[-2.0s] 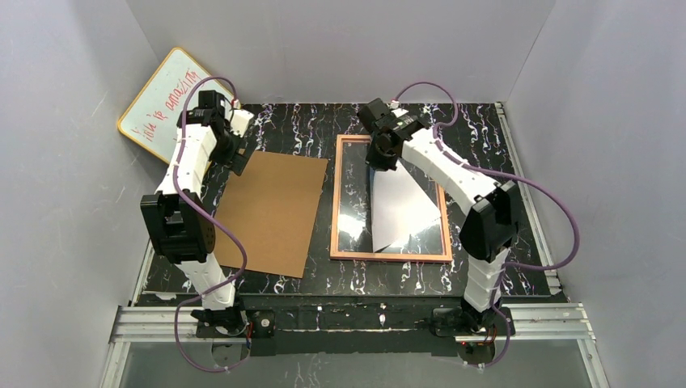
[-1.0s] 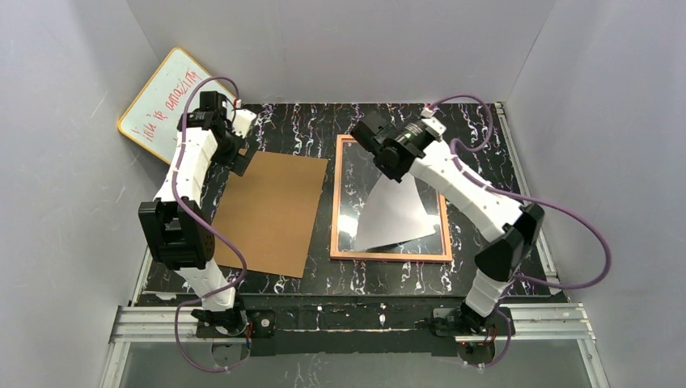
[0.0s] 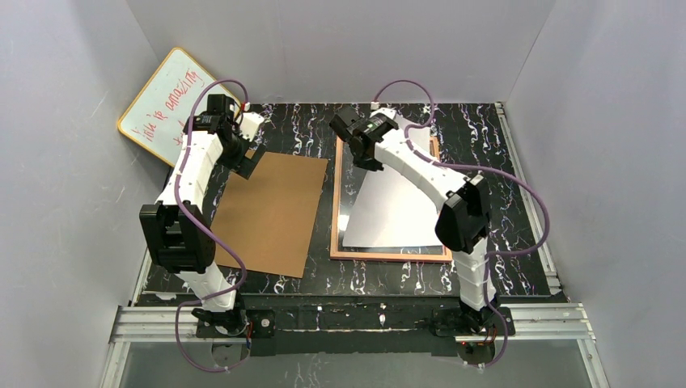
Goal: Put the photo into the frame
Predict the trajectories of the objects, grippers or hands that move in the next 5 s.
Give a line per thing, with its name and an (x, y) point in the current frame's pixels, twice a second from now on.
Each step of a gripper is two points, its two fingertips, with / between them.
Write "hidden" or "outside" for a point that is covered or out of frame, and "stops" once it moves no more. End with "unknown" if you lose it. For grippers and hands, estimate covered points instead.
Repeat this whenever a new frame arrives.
robot's left gripper: (220, 161)/(247, 177) (219, 161)/(247, 177) (219, 162)/(246, 178) (218, 163)/(245, 180) (217, 164)/(244, 181) (217, 166)/(243, 183) (217, 166)/(243, 183) (183, 170)/(210, 187) (182, 196)/(205, 211) (191, 203)/(211, 215) (196, 205)/(215, 216)
robot's right gripper: (374, 167)/(374, 167) (373, 175)/(373, 175) (377, 178)/(377, 178) (367, 177)/(385, 182) (359, 179)/(385, 187) (354, 175)/(380, 185) (350, 175)/(375, 187) (322, 178)/(348, 188) (298, 203)/(325, 210) (298, 204)/(323, 211) (295, 198)/(317, 209)

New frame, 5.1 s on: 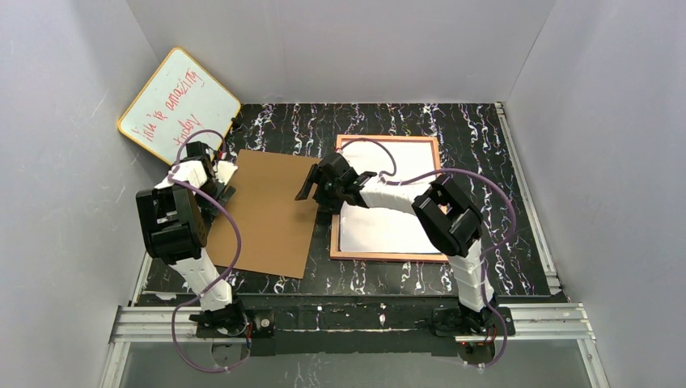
brown backing board: (269, 211) (266, 196) (275, 197) (279, 164) (295, 148) (298, 149) (300, 150) (305, 145) (302, 150) stops
robot's left gripper: (197, 206)/(216, 217) (209, 212)/(226, 223) (223, 209)/(243, 221) (243, 164)/(259, 195) (253, 182)/(264, 218) (256, 172)/(258, 179) (255, 166)/(256, 167) (256, 159)/(257, 161) stops
robot's right gripper: (296, 198)/(317, 209) (279, 173)/(294, 183) (293, 188)/(300, 191) (303, 156)/(303, 156) (310, 149)/(310, 149) (309, 147)/(311, 151) (310, 140)/(321, 152) (336, 159)/(347, 143) (331, 165)/(335, 145) (326, 168)/(329, 148) (319, 165)/(322, 142)

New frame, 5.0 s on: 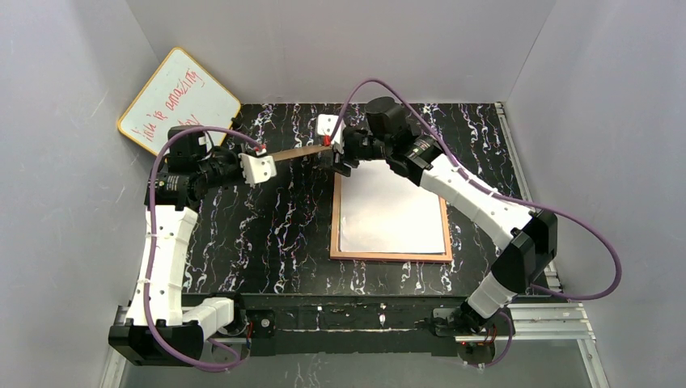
white photo sheet: (391, 197) (391, 197) (391, 197) (391, 197) (391, 197) (391, 197) (391, 197) (391, 197) (378, 201) (364, 204) (345, 205)
brown backing board: (300, 152) (298, 151) (301, 124) (353, 119) (385, 154) (389, 176) (390, 181) (391, 182) (377, 189) (361, 196) (342, 199)
wooden picture frame: (390, 197) (390, 197) (390, 197) (390, 197) (390, 197) (390, 197) (390, 197) (390, 197) (376, 201) (362, 205) (343, 206)
robot's left gripper: (253, 160)/(254, 162) (252, 155)/(253, 159) (217, 77)/(252, 108) (217, 85)/(253, 106) (251, 147)/(277, 164) (263, 162)/(285, 181) (262, 165)/(283, 185) (261, 167)/(281, 188) (260, 166)/(281, 188) (259, 168)/(279, 190) (254, 174)/(274, 195)
robot's right gripper: (319, 166)/(321, 143) (311, 153)/(311, 151) (314, 132)/(314, 132) (391, 98)/(391, 98) (423, 138)/(423, 138) (415, 154)/(415, 154) (420, 155)/(420, 155) (419, 158)/(419, 158) (416, 162)/(416, 162) (400, 169)/(400, 169) (366, 177)/(366, 177)

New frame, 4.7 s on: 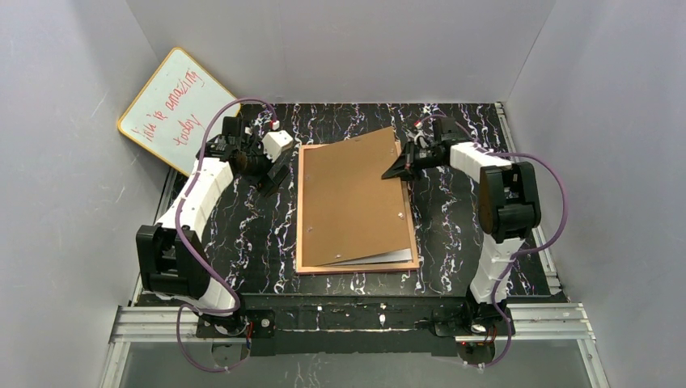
white photo sheet: (357, 206) (334, 205) hidden hidden hidden hidden hidden hidden hidden hidden hidden
brown backing board: (354, 199) (331, 199) (333, 204) stops
wooden picture frame: (355, 207) (333, 206) stops
robot's left gripper: (257, 169)/(277, 191) (250, 176)/(270, 197) (246, 180)/(267, 201) (246, 184)/(266, 204) (246, 188)/(266, 208) (260, 212)/(273, 221) (269, 221)/(275, 226) (274, 225)/(277, 227) stops
robot's right gripper: (382, 178)/(382, 178) (361, 177)/(365, 180) (356, 176)/(378, 187) (358, 175)/(384, 183) (355, 182)/(379, 190) (330, 213)/(350, 215) (314, 222)/(331, 223) (294, 225)/(306, 226) (285, 231)/(296, 232) (284, 229)/(292, 229) (281, 225)/(288, 225)

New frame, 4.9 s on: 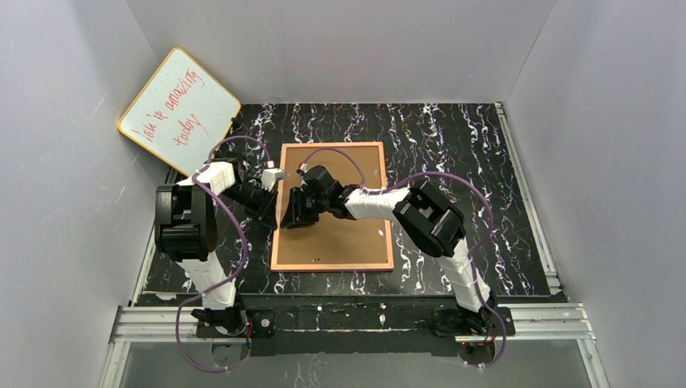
robot's left gripper: (275, 226)/(277, 228) (275, 227)/(276, 228) (275, 227)/(276, 228) (274, 227)/(276, 227) (273, 203)/(278, 204) (278, 195)/(280, 195) (290, 199)/(291, 199) stops
robot's right gripper: (281, 225)/(288, 226) (280, 225)/(285, 225) (278, 225)/(282, 226) (281, 218)/(288, 218) (295, 182)/(306, 184) (294, 175)/(303, 177) (296, 177)/(304, 179) (296, 178)/(303, 180) (294, 179)/(300, 181) stops

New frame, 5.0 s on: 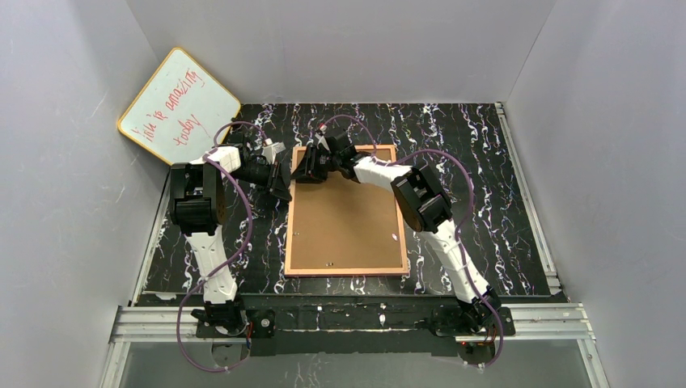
robot's left gripper: (290, 200)/(292, 200) (289, 200)/(290, 200) (278, 213)/(279, 214) (287, 223)/(288, 224) (300, 237)/(302, 239) (294, 213)/(301, 224) (263, 175)/(273, 180) (267, 178)/(273, 181) (278, 232)/(282, 234) (269, 221)/(275, 221) (281, 221)/(283, 220)
robot's right gripper: (291, 178)/(297, 180) (293, 173)/(302, 178) (360, 133)/(377, 143) (385, 164)/(403, 176) (347, 137)/(364, 147) (368, 136)/(388, 148) (395, 198)/(416, 213) (391, 209)/(410, 225) (404, 172)/(423, 188) (398, 145)/(417, 159) (307, 203)/(322, 208)

